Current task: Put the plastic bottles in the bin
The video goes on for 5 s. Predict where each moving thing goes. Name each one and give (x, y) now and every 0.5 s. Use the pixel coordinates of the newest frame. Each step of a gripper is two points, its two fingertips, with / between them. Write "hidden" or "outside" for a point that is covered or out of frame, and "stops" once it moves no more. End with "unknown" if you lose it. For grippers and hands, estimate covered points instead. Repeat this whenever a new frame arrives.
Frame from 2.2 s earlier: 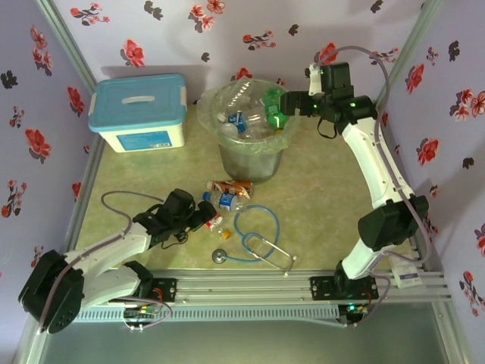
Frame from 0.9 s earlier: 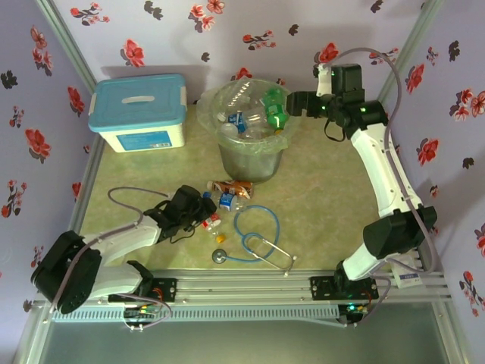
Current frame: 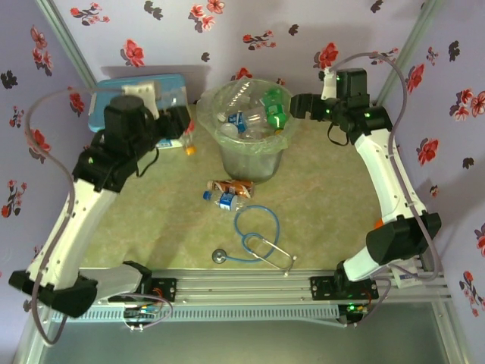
clear bottle with red label and yellow cap: (183, 120) (215, 86) (235, 94) (233, 105) (228, 109) (224, 111) (225, 111) (224, 110) (216, 111) stops
metal bin with plastic liner: (249, 130) (249, 130) (249, 130) (249, 130) (249, 130) (249, 130) (249, 131) (248, 131) (241, 133) stops
green plastic bottle: (275, 109) (275, 109) (275, 109) (275, 110) (277, 109) (279, 107) (278, 107) (276, 109) (267, 112) stops
robot's left gripper: (169, 112)/(184, 109) (210, 67)/(224, 72) (235, 83)/(245, 91) (231, 88)/(250, 103) (233, 83)/(240, 87) (238, 82)/(242, 84) (239, 83)/(241, 84) (239, 82)/(244, 84) (230, 83)/(246, 89) (208, 82)/(235, 93) (172, 159)/(198, 153)
robot's right gripper: (295, 104)/(321, 105) (296, 97)/(319, 100) (305, 96)/(327, 102) (296, 95)/(318, 100) (282, 98)/(303, 102) (281, 98)/(302, 102) (275, 103)/(294, 106) (271, 101)/(293, 104) (274, 97)/(297, 100) (277, 98)/(300, 101) (299, 111)/(324, 115)

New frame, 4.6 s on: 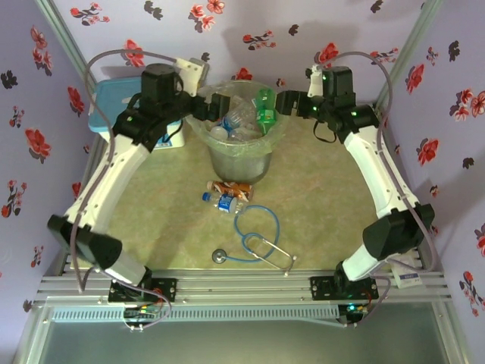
clear bottle with blue label and blue cap: (224, 203) (224, 203) (224, 203) (229, 202) (226, 203) (210, 149) (195, 95) (211, 89) (228, 84) (245, 79) (243, 82)
robot's left gripper: (199, 86)/(227, 97) (174, 182)/(197, 171) (208, 214)/(221, 194) (224, 204)/(229, 188) (220, 204)/(223, 192) (191, 180)/(197, 169) (180, 88)/(199, 86) (220, 76)/(236, 83) (232, 69)/(247, 76) (240, 67)/(255, 73) (238, 72)/(252, 77)
robot's right gripper: (280, 100)/(304, 103) (300, 111)/(325, 115) (300, 112)/(324, 117) (301, 112)/(325, 117) (303, 112)/(327, 118) stops

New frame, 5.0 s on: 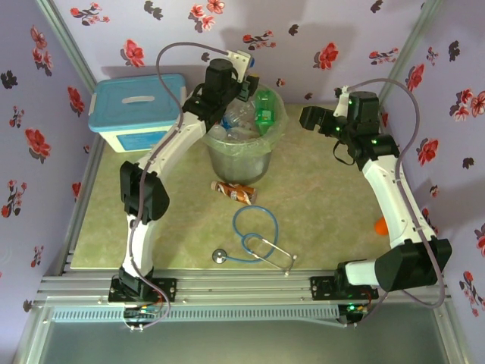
clear bottle with blue label and blue cap: (243, 82) (253, 85) (255, 86) (252, 84) (246, 86) (240, 88) (234, 90) stops
green plastic bottle: (264, 111) (264, 112) (264, 112) (265, 109) (263, 108) (260, 108) (259, 108) stops
robot's left gripper: (238, 72)/(252, 77) (235, 76)/(258, 84) (236, 56)/(259, 62) (243, 73)/(253, 74) (241, 74)/(246, 74) (231, 69)/(246, 70) (224, 53)/(241, 53) (195, 70)/(210, 68) (195, 85)/(208, 83) (195, 84)/(210, 81) (169, 79)/(190, 75)
robot's right gripper: (306, 113)/(330, 119) (305, 113)/(330, 119) (296, 92)/(315, 100) (276, 70)/(287, 76) (261, 68)/(270, 71) (253, 74)/(264, 77) (247, 81)/(258, 83) (244, 88)/(255, 90) (240, 91)/(255, 93) (268, 100)/(292, 99) (266, 186)/(284, 182)

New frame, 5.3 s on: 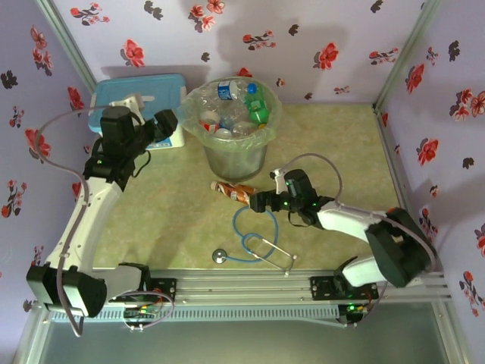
clear bottle with red label and yellow cap: (210, 121) (210, 121) (210, 121) (210, 121) (210, 121) (210, 121) (210, 121) (210, 119) (210, 118) (209, 114) (209, 112)
brown coffee bottle: (234, 192) (234, 191) (234, 190) (237, 184) (251, 155) (262, 129) (259, 116) (247, 123) (234, 130) (231, 129) (229, 128)
robot's left gripper: (153, 122)/(171, 114) (170, 125)/(184, 114) (175, 122)/(189, 112) (176, 122)/(189, 112) (169, 121)/(184, 111) (153, 107)/(172, 100) (175, 120)/(194, 114) (179, 120)/(197, 115) (182, 120)/(200, 114) stops
robot's right gripper: (252, 199)/(271, 194) (238, 196)/(256, 192) (235, 194)/(247, 191) (239, 192)/(249, 189) (248, 179)/(258, 174) (271, 124)/(284, 119) (265, 119)/(275, 109) (250, 133)/(254, 117) (241, 134)/(243, 118) (234, 134)/(236, 119) (229, 135)/(234, 117)

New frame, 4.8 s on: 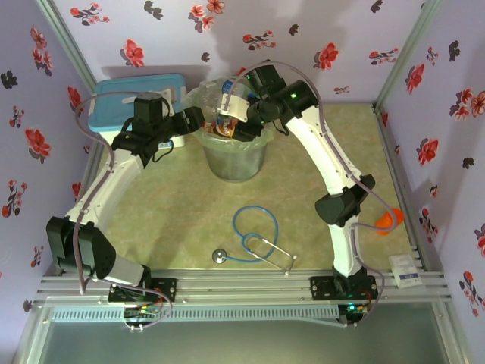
brown coffee bottle: (229, 128) (229, 128) (229, 127) (227, 127) (224, 126) (221, 125) (218, 124) stops
robot's left gripper: (182, 119)/(200, 114) (182, 118)/(201, 112) (185, 115)/(203, 110) (190, 116)/(208, 111) (190, 118)/(208, 113) (190, 118)/(208, 113) (189, 118)/(208, 113) (176, 90)/(194, 84) (187, 81)/(204, 75) (189, 87)/(206, 82) (184, 83)/(204, 76)
robot's right gripper: (233, 135)/(235, 119) (228, 131)/(238, 105) (247, 116)/(257, 103) (244, 119)/(254, 109) (244, 118)/(256, 107) (231, 126)/(242, 115) (231, 124)/(245, 112) (249, 88)/(268, 81) (236, 87)/(255, 83) (228, 89)/(247, 84) (241, 83)/(264, 77)

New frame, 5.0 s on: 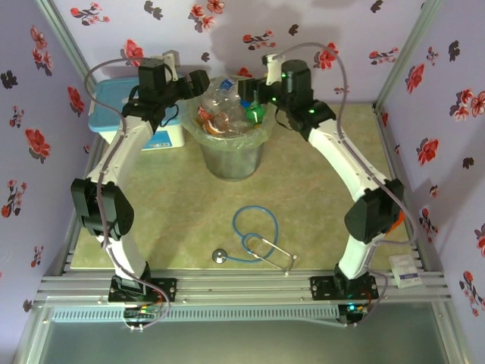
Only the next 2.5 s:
robot's left gripper: (183, 82)/(204, 76) (138, 116)/(166, 110) (123, 180)/(151, 173) (129, 172)/(155, 168) stops
robot's right gripper: (242, 82)/(265, 77) (313, 108)/(342, 110) (324, 163)/(351, 167) (328, 169)/(354, 174) (331, 165)/(357, 172) (330, 165)/(356, 171)

